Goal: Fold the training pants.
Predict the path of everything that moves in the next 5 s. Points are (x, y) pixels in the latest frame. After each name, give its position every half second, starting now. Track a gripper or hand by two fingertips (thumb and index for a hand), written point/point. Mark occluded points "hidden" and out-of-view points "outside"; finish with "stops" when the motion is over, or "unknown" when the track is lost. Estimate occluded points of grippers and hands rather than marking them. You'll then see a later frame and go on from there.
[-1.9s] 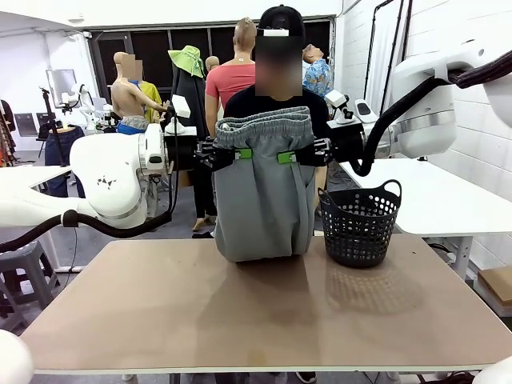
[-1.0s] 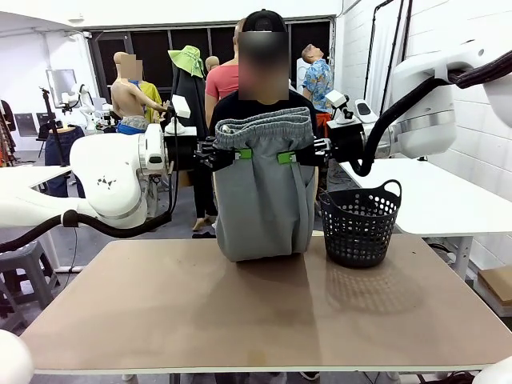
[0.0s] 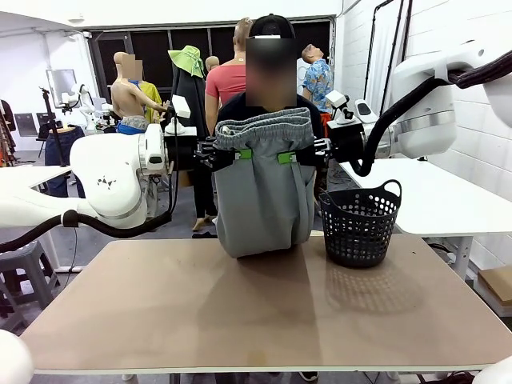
grey training pants: (265, 182) (265, 186) (264, 188) (264, 192) (264, 192) (265, 192) (265, 193) (265, 195) (265, 198) stops
hand on the left: outside outside outside outside outside outside outside outside (235, 121)/(241, 119) (231, 115)/(232, 120) (225, 108)/(221, 122)
hand on the right: outside outside outside outside outside outside outside outside (304, 117)/(300, 110) (296, 114)/(297, 115) (286, 111)/(293, 121)

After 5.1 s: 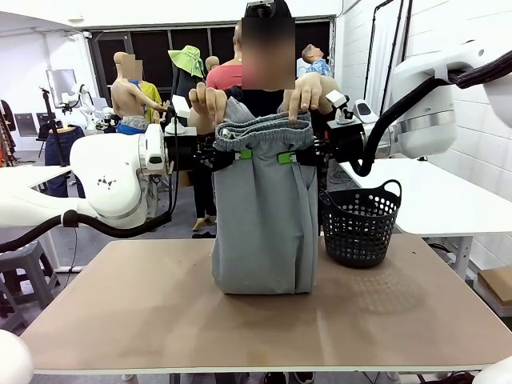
hand on the left: (224, 106)/(218, 122) (224, 109)/(217, 124) (235, 106)/(242, 89) (256, 118)/(268, 127) (262, 119)/(271, 134) (263, 117)/(268, 133) stops
hand on the right: (284, 110)/(292, 122) (279, 114)/(291, 122) (283, 115)/(285, 133) (284, 115)/(281, 129) (287, 109)/(284, 114) (291, 102)/(290, 96) outside outside outside outside outside

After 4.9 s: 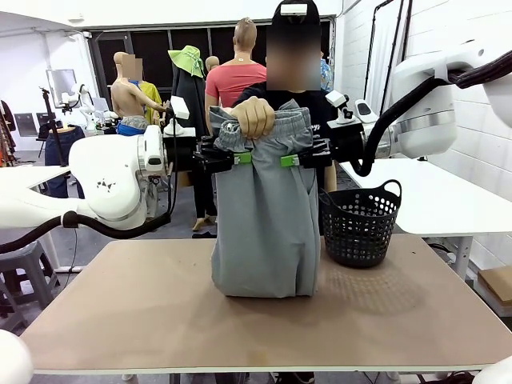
hand on the left: (265, 116)/(267, 133) (268, 116)/(270, 133) (266, 118)/(268, 134) (266, 118)/(268, 135) (265, 119)/(267, 136) (264, 120)/(267, 137) (266, 122)/(269, 139) (268, 124)/(270, 142) (269, 124)/(272, 142) (270, 124)/(273, 142) (273, 127)/(276, 145)
robot's left gripper: (251, 158)/(248, 149) (246, 163)/(241, 148) (245, 164)/(239, 149) (234, 163)/(227, 148) (227, 165)/(218, 150) (223, 164)/(209, 149) (222, 163)/(210, 149) (229, 172)/(223, 158) (228, 171)/(221, 157) (221, 164)/(213, 149) (233, 168)/(227, 154)
robot's right gripper: (278, 155)/(280, 162) (282, 152)/(285, 164) (282, 152)/(285, 163) (290, 152)/(292, 163) (300, 150)/(299, 162) (301, 152)/(299, 163) (297, 154)/(297, 164) (292, 159)/(296, 166) (293, 157)/(299, 164) (292, 154)/(298, 162) (289, 157)/(295, 165)

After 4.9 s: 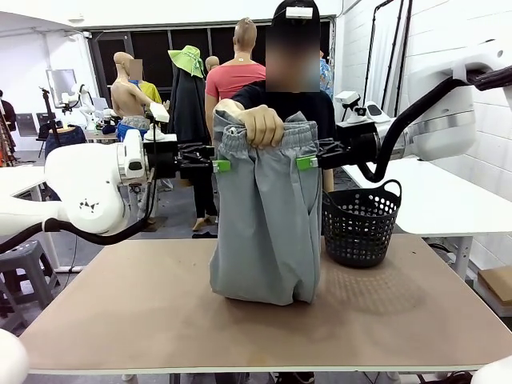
hand on the left: (273, 126)/(275, 145) (275, 129)/(278, 147) (274, 129)/(276, 147) (272, 129)/(274, 147) (271, 129)/(272, 148) (270, 129)/(272, 147) (270, 127)/(271, 145) (271, 128)/(273, 145) (267, 130)/(269, 149) (270, 130)/(274, 145) (287, 121)/(295, 117)
robot's left gripper: (231, 166)/(224, 152) (234, 171)/(229, 159) (238, 176)/(235, 164) (244, 173)/(242, 161) (249, 174)/(249, 163) (254, 179)/(251, 167) (258, 169)/(253, 158) (261, 166)/(258, 160) (255, 171)/(255, 169) stops
robot's right gripper: (289, 156)/(296, 164) (289, 163)/(293, 171) (286, 161)/(288, 168) (281, 162)/(283, 169) (280, 170)/(280, 177) (276, 166)/(276, 172) (271, 164)/(273, 171) (270, 166)/(270, 170) (268, 168)/(269, 168) stops

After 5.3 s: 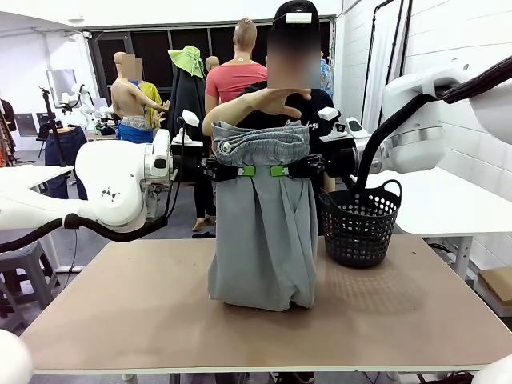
grey training pants: (262, 218) (262, 218) (262, 218) (262, 218) (262, 218) (262, 218) (262, 218) (262, 218) (262, 218) (261, 198) (259, 181)
black perforated basket: (359, 225) (359, 225) (359, 225) (359, 225) (359, 225) (359, 225) (358, 220) (359, 205) (374, 176) (401, 174) (412, 179)
hand on the left: (300, 115)/(310, 98) outside outside outside outside outside outside (335, 175)/(341, 188) (358, 164)/(368, 170) (408, 157)/(418, 164) (420, 161)/(429, 168)
hand on the right: outside outside outside outside outside outside (375, 180)/(389, 185) (373, 174)/(382, 177) outside outside (387, 152)/(396, 153)
robot's left gripper: (255, 172)/(254, 171) (255, 172)/(254, 171) (255, 172)/(254, 171) (255, 172)/(254, 171) (255, 172)/(254, 171) (255, 172)/(254, 171) (255, 172)/(254, 171) (255, 172)/(254, 171) (255, 172)/(254, 171) (254, 142)/(253, 141) (252, 127)/(251, 126)
robot's right gripper: (270, 171)/(270, 172) (270, 171)/(270, 172) (270, 171)/(270, 172) (270, 171)/(270, 172) (270, 171)/(270, 172) (270, 171)/(270, 172) (270, 171)/(270, 172) (270, 171)/(270, 172) (270, 170)/(270, 171) (266, 138)/(267, 139) (263, 122)/(263, 123)

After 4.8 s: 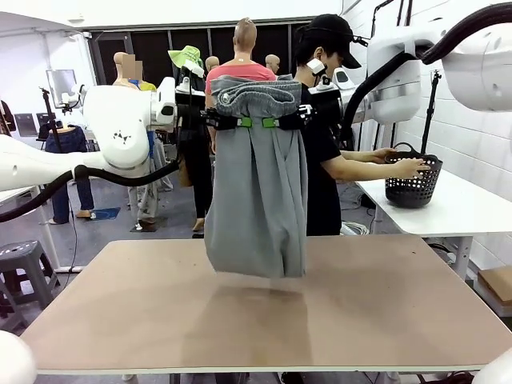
grey training pants: (257, 179) (262, 183) (261, 184) (258, 172) (260, 195) (258, 209) (256, 218) (256, 221) (255, 234) (254, 251) (254, 252)
hand on the left: (422, 161)/(430, 168) (415, 162)/(426, 168) (354, 219)/(360, 227) (348, 229)/(350, 239) (350, 232)/(350, 242) outside outside outside outside outside outside
robot's left gripper: (252, 123)/(251, 122) (253, 130)/(252, 129) (250, 130)/(249, 129) (251, 126)/(250, 125) (251, 154)/(250, 152) (250, 171)/(249, 170) (247, 185)/(246, 185) (247, 186)/(246, 186) (245, 209)/(245, 209) (245, 233)/(244, 234) (245, 235)/(244, 236)
robot's right gripper: (263, 122)/(263, 123) (264, 123)/(264, 124) (265, 125)/(265, 126) (265, 122)/(266, 123) (266, 155)/(266, 156) (265, 166)/(265, 167) (264, 183)/(264, 182) (263, 183)/(263, 182) (262, 204)/(262, 203) (264, 230)/(264, 228) (262, 232)/(262, 230)

